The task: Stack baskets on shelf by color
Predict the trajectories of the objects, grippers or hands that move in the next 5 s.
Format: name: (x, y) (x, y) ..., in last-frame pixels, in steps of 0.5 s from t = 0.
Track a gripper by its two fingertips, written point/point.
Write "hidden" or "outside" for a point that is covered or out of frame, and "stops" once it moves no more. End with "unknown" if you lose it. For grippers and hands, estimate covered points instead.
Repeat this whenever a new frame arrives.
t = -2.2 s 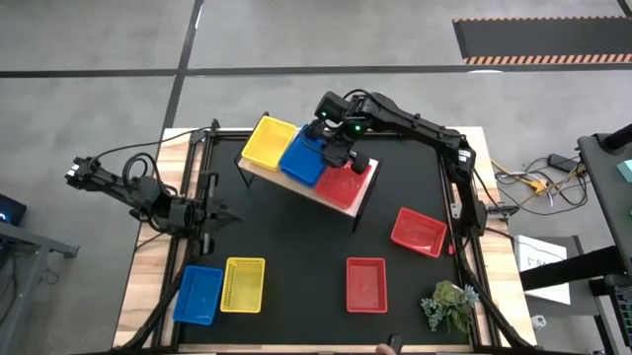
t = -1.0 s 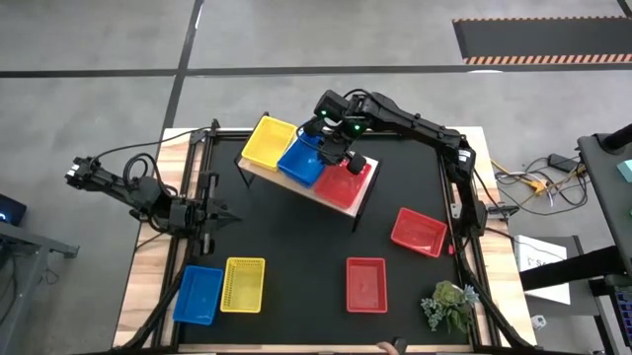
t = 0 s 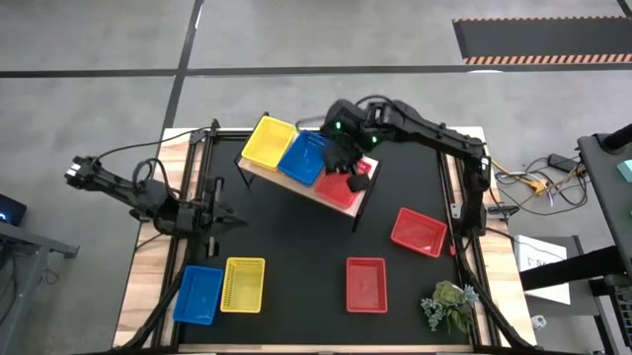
left gripper: (248, 222)/(248, 225) (264, 233)/(264, 236) (265, 236)/(264, 239) (278, 243)/(276, 246) (278, 275)/(275, 278) (253, 308)/(241, 315) (245, 312)/(229, 318) (251, 310)/(235, 321) (253, 308)/(238, 321) (248, 305)/(237, 320) (244, 304)/(238, 318)
right gripper: (322, 170)/(336, 176) (328, 238)/(338, 248) (335, 244)/(343, 257) (345, 245)/(351, 260) (353, 240)/(348, 254) stops

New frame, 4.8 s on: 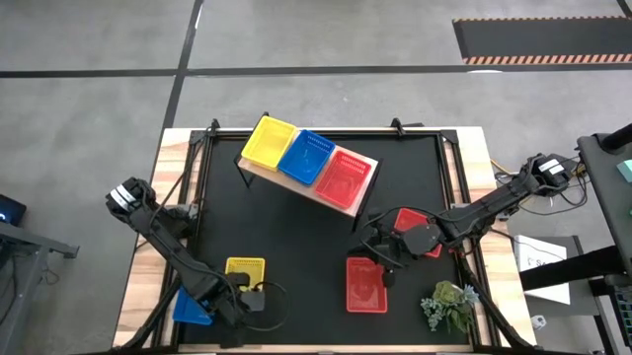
yellow basket: (243, 285) (243, 285) (243, 284) (248, 275) (261, 248) (269, 194) (266, 143) (267, 133) (268, 135) (268, 140) (268, 142)
left gripper: (245, 303)/(237, 319) (242, 306)/(239, 316) (241, 307)/(240, 313) (243, 298)/(242, 302) (249, 269)/(247, 273) (255, 216)/(253, 220) (252, 165)/(250, 169) (254, 155)/(252, 159) (256, 157)/(254, 161) (258, 157)/(252, 164) (259, 156)/(249, 167)

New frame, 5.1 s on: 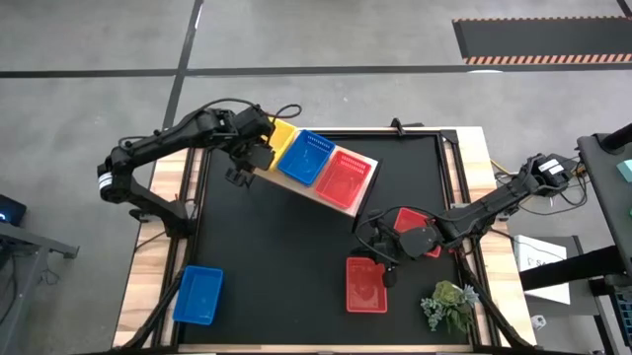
left gripper: (260, 156)/(249, 168) (260, 168)/(251, 181) (269, 189)/(262, 203) (277, 211)/(273, 224) (285, 228)/(283, 242) stops
right gripper: (357, 239)/(350, 253) (357, 239)/(350, 253) (364, 242)/(356, 256) (371, 246)/(362, 259) (379, 247)/(368, 259) (391, 238)/(377, 249) (399, 230)/(382, 239) (400, 227)/(382, 230) (400, 227)/(384, 226) (399, 227)/(389, 225) (397, 226)/(393, 225)

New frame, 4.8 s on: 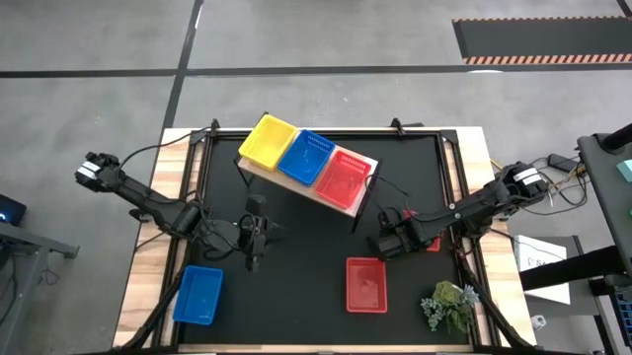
red basket: (419, 230) (415, 225) (411, 221) (408, 217) (397, 186) (368, 162) (341, 176) stops
left gripper: (286, 228)/(284, 242) (282, 223)/(281, 237) (278, 219)/(277, 232) (275, 214)/(274, 228) (274, 213)/(273, 226) (274, 213)/(273, 226) (271, 213)/(270, 223) stops
right gripper: (398, 227)/(394, 226) (396, 225)/(393, 224) (395, 224)/(391, 223) (393, 223)/(390, 221) (388, 204)/(384, 202) (371, 190)/(367, 189) (338, 199)/(334, 199) (329, 197)/(326, 196) stops

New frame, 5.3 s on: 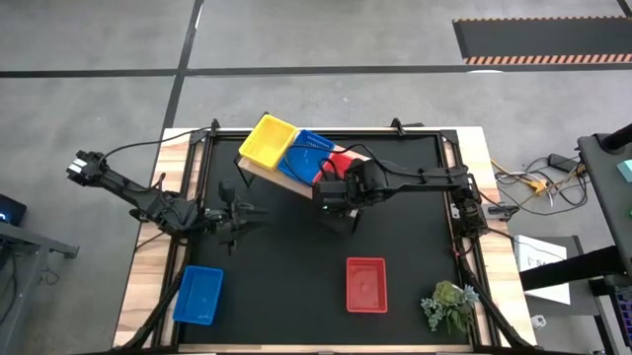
left gripper: (269, 211)/(268, 221) (269, 211)/(268, 221) (269, 211)/(268, 221) (269, 211)/(268, 221) (269, 211)/(268, 221) (269, 212)/(268, 222) (270, 212)/(269, 222) (270, 212)/(269, 222) (272, 218)/(271, 226) (274, 223)/(273, 230) (276, 229)/(275, 235)
right gripper: (329, 194)/(325, 196) (332, 191)/(326, 196) (334, 190)/(325, 197) (331, 189)/(321, 197) (324, 190)/(315, 201) (317, 193)/(310, 205) (311, 195)/(305, 208) (305, 195)/(301, 209) (312, 204)/(310, 218) (320, 213)/(320, 227) (327, 222)/(329, 237)

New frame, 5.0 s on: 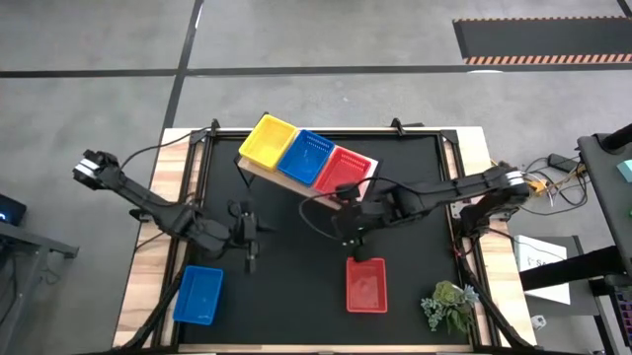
blue basket: (199, 295) (199, 295) (199, 295) (199, 295) (201, 294) (217, 292) (250, 290) (273, 282) (276, 274) (279, 270) (279, 268)
left gripper: (276, 229)/(275, 235) (275, 278)/(267, 290) (249, 287)/(235, 291) (227, 294)/(211, 292) (221, 296)/(216, 295) (229, 299)/(226, 297) (246, 293)/(243, 294) (258, 284)/(256, 287) (262, 279)/(260, 283) (265, 277)/(264, 281) (263, 274)/(267, 283)
right gripper: (327, 222)/(329, 237) (351, 214)/(351, 229) (352, 216)/(351, 232) (353, 218)/(351, 234) (353, 218)/(351, 234) (349, 220)/(347, 235) (329, 228)/(331, 244) (303, 248)/(311, 263) (285, 257)/(297, 270) (285, 257)/(296, 269) (288, 260)/(293, 265)

